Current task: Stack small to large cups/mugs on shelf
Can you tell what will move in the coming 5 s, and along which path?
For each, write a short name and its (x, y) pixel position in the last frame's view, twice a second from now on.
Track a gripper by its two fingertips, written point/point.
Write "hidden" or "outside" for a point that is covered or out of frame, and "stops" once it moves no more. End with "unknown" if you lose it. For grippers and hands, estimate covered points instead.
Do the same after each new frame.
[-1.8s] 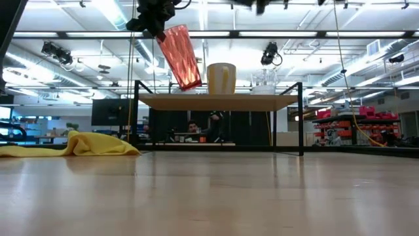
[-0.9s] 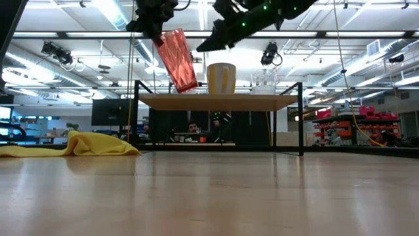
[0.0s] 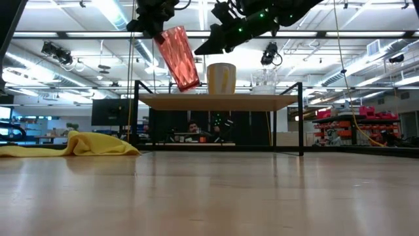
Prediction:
tall red translucent tumbler: (178, 58) (177, 61) (175, 62) (174, 63) (173, 65) (172, 66) (174, 66) stops
robot's left gripper: (160, 43)/(160, 43) (160, 45)/(161, 45) (162, 44)/(163, 44) (162, 44)/(163, 43) (160, 45)/(162, 44) (159, 47)/(162, 45) (162, 47)/(165, 45) (166, 46)/(170, 44) (166, 47)/(169, 45) (161, 40)/(164, 39) (142, 19)/(145, 17)
robot's right gripper: (194, 53)/(194, 53) (191, 63)/(191, 63) (191, 64)/(191, 64) (191, 63)/(191, 63) (190, 63)/(190, 63) (187, 61)/(187, 61) (182, 53)/(182, 53) (182, 50)/(182, 50) (186, 53)/(186, 53) (186, 55)/(186, 55) (209, 26)/(210, 26)

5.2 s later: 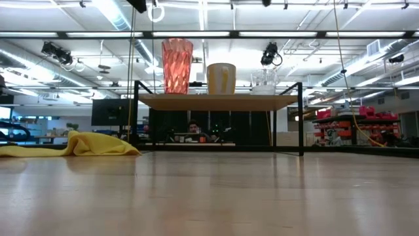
robot's left gripper: (142, 13)/(145, 11) outside outside outside outside outside (99, 5)/outside (100, 3)/outside (104, 26)/(98, 20) (104, 37)/(98, 32) (104, 38)/(98, 34)
robot's right gripper: (227, 2)/(227, 3) outside outside outside outside outside outside outside outside outside outside

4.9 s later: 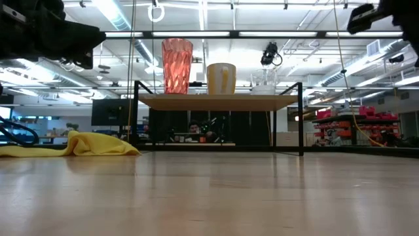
robot's left gripper: (104, 37)/(98, 33) (103, 50)/(97, 47) (100, 68)/(95, 66) (97, 82)/(91, 80) stops
robot's right gripper: outside outside outside (375, 22)/(374, 23) stops

